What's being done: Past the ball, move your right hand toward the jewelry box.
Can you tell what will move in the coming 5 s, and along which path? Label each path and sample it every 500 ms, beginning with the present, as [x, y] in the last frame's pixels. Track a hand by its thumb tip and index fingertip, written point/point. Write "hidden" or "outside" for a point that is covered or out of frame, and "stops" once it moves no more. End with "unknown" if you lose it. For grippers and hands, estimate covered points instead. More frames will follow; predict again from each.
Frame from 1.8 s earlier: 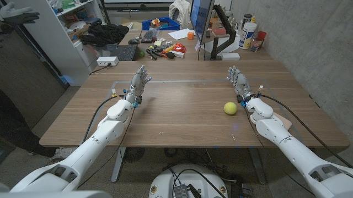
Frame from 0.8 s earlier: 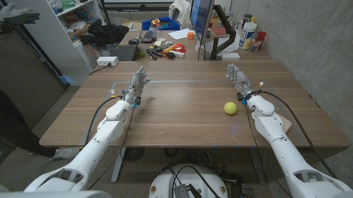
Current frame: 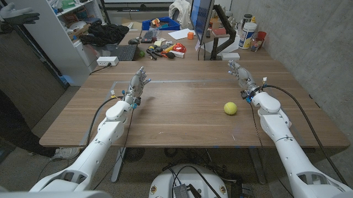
right robot hand: [228, 71]/[228, 64] [230, 70]/[229, 62] [232, 67]/[230, 58] [234, 65]/[231, 56] [235, 63]/[231, 55] [235, 62]/[231, 54] [235, 60]/[232, 54] [237, 60]/[234, 54] [239, 60]/[237, 55] [242, 61]/[240, 56] [245, 62]/[244, 57]

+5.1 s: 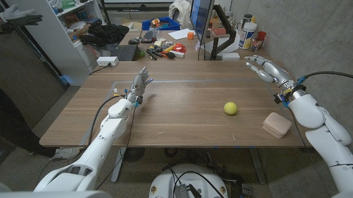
right robot hand: [246, 63]/[245, 57] [249, 65]/[247, 59] [252, 67]/[250, 61] [254, 70]/[254, 63] [257, 74]/[256, 67] [258, 77]/[258, 70] [259, 79]/[260, 73] [259, 82]/[260, 75] [260, 84]/[260, 78] [260, 86]/[261, 81] [260, 89]/[261, 83]

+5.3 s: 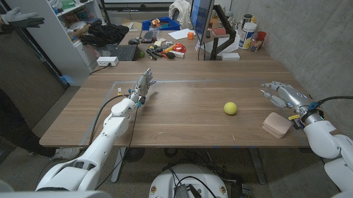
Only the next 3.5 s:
right robot hand: [260, 90]/[261, 85] [260, 92]/[261, 86] [260, 93]/[261, 88] [259, 95]/[261, 90] [259, 97]/[261, 92] [259, 98]/[260, 93] [259, 99]/[261, 94] [260, 100]/[261, 96]

